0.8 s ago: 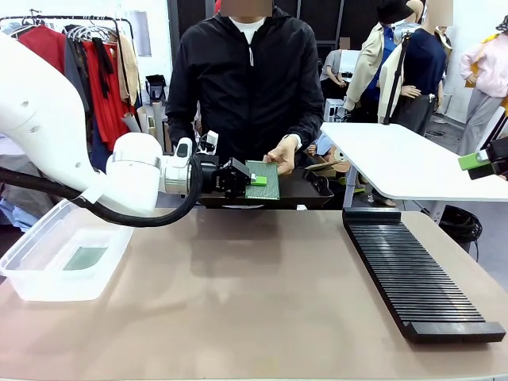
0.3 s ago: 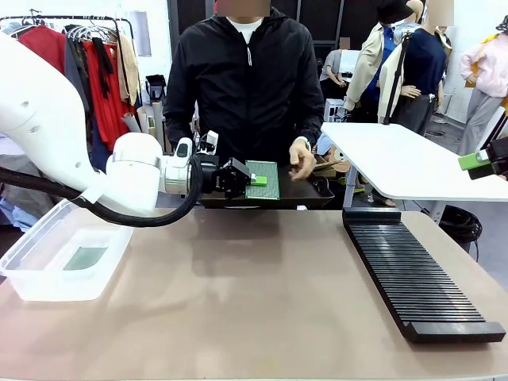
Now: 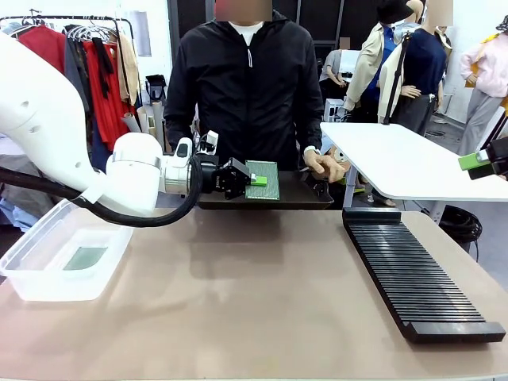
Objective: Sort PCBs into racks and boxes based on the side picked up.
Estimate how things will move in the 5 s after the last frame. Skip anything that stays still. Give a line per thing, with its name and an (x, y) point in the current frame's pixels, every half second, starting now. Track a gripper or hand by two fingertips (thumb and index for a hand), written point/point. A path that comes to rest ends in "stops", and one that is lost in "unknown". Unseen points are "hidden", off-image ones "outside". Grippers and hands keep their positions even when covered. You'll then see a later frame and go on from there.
green circuit board: (261, 180) (261, 180) (236, 169) (184, 173) (133, 176) (101, 190) (87, 203) (85, 213) (88, 227) (89, 237) (90, 244)
hand on the right: (321, 171)/(333, 179) (325, 179)/(320, 191) (328, 180)/(322, 192) (329, 182)/(324, 194) (331, 184)/(325, 197) stops
robot's left gripper: (266, 183)/(266, 184) (266, 183)/(266, 183) (239, 172)/(239, 172) (195, 171)/(194, 172) (143, 178)/(142, 179) (103, 192)/(102, 193) (89, 208)/(88, 209) (88, 215)/(87, 215) (90, 232)/(89, 232) (94, 239)/(94, 240) (89, 248)/(88, 248)

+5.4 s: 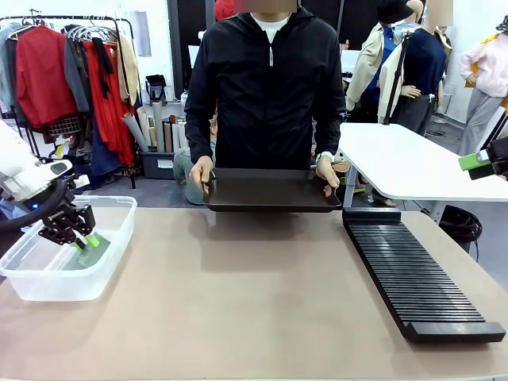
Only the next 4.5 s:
green circuit board: (92, 249) (86, 258) stops
robot's left gripper: (95, 246)/(86, 250) (96, 238)/(71, 247) (93, 222)/(59, 231) (95, 221)/(61, 231) (95, 222)/(61, 231) (95, 222)/(61, 231) (103, 207)/(72, 220) (115, 178)/(97, 197) (108, 162)/(104, 185) (87, 151)/(86, 175)

